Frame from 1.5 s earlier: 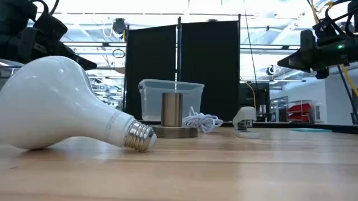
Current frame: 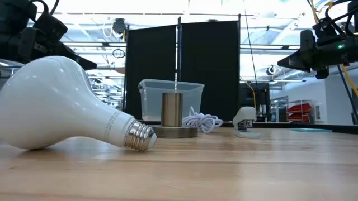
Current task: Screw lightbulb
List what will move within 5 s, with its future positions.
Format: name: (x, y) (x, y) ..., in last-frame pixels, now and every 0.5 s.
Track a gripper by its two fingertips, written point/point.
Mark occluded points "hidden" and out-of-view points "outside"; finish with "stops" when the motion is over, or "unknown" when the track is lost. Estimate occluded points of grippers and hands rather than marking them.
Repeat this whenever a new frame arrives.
robot's left gripper: (95, 67)/(95, 67) (95, 67)/(95, 67) (95, 67)/(95, 67) (95, 67)/(95, 67) (95, 67)/(95, 67) (99, 48)/(99, 48) (100, 45)/(100, 45) (97, 46)/(97, 46) (91, 41)/(91, 41) stops
robot's right gripper: (284, 63)/(284, 63) (283, 61)/(283, 61) (283, 17)/(283, 17) (248, 12)/(248, 12) (189, 22)/(189, 22) (150, 64)/(150, 64) (124, 22)/(124, 22) outside (101, 23)/(102, 24) (107, 44)/(119, 64) (109, 91)/(123, 102)

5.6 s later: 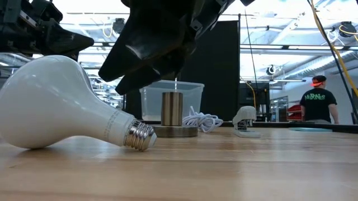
white light bulb: (68, 106) (68, 106) (68, 106) (68, 106) (69, 105) (77, 74) (85, 43) (105, 38) (116, 45) (134, 26) (200, 11)
robot's left gripper: (92, 42)/(92, 42) (92, 42)/(92, 42) (92, 42)/(92, 42) (92, 29)/(92, 29) (90, 3)/outside outside outside outside outside outside outside
robot's right gripper: (101, 86)/(117, 97) (99, 92)/(116, 103) (90, 129)/(111, 130) (84, 134)/(101, 131) (90, 135)/(100, 132) (81, 118)/(91, 117) (91, 58)/(100, 61) (114, 56)/(122, 57) (121, 57)/(128, 58) (140, 35)/(146, 36) (200, 17)/(204, 22)

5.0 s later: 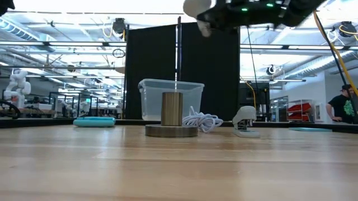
white light bulb: (200, 11) (197, 19) (180, 26) (178, 24) (174, 33) (172, 34) (168, 47) (168, 54) (169, 59) (169, 63) (172, 63)
robot's left gripper: outside outside outside outside outside (168, 7)/(168, 7) (168, 18)/(168, 18) (168, 30)/(168, 30) (170, 36)/(170, 36) (173, 45)/(173, 45) (174, 48)/(174, 48)
robot's right gripper: (200, 17)/(204, 22) (200, 18)/(201, 25) (178, 33)/(180, 39) (177, 29)/(178, 36) (173, 43)/(174, 48) (171, 45)/(173, 49) (166, 56)/(169, 59) (164, 69)/(167, 71) (165, 77)/(167, 79) (165, 81)/(169, 83) (167, 85)/(171, 86)

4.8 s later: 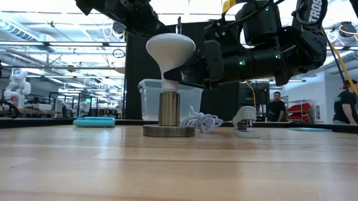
robot's right gripper: (167, 87)/(171, 88) (169, 77)/(173, 80) (173, 69)/(178, 73) (192, 67)/(195, 69) (198, 64)/(201, 66) (203, 61)/(204, 62) (203, 53)/(203, 53) (200, 49)/(200, 49) (198, 48)/(198, 48) (206, 54)/(206, 54) (193, 57)/(193, 57)

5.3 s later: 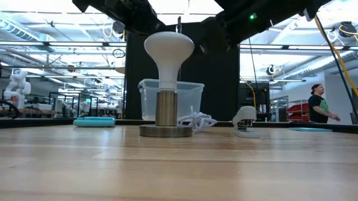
white light bulb: (169, 62) (167, 63) (167, 63) (166, 63) (165, 63) (164, 63) (163, 63) stops
metal lamp base with white cord: (166, 117) (165, 117) (164, 117) (164, 117) (164, 117) (160, 117) stops
robot's left gripper: (173, 47)/(173, 47) (173, 50)/(173, 50) (173, 49)/(173, 49) (173, 47)/(173, 47) (173, 47)/(173, 47) (173, 49)/(173, 49) (171, 43)/(171, 43) (169, 39)/(169, 39) stops
robot's right gripper: (190, 53)/(190, 53) (192, 48)/(192, 48) (195, 47)/(195, 47) (195, 60)/(195, 60) (190, 56)/(190, 56) (188, 48)/(188, 48) (192, 47)/(192, 47) (194, 43)/(194, 43) (190, 49)/(190, 49) (182, 49)/(182, 49) (184, 45)/(184, 45)

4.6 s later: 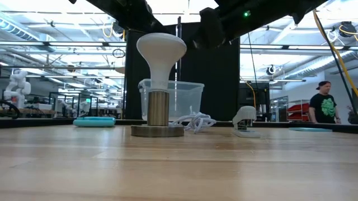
robot's left gripper: (168, 39)/(168, 39) (167, 41)/(167, 41) (167, 42)/(167, 42) (165, 41)/(165, 41) (165, 41)/(165, 41) (164, 43)/(164, 43) (164, 47)/(164, 47) stops
robot's right gripper: (182, 49)/(182, 49) (183, 43)/(183, 43) (188, 40)/(188, 40) (187, 49)/(187, 49) (180, 51)/(180, 51) (181, 47)/(181, 47) (184, 47)/(184, 47) (187, 54)/(187, 54) (179, 53)/(179, 53) (180, 48)/(180, 48) (186, 52)/(186, 52)

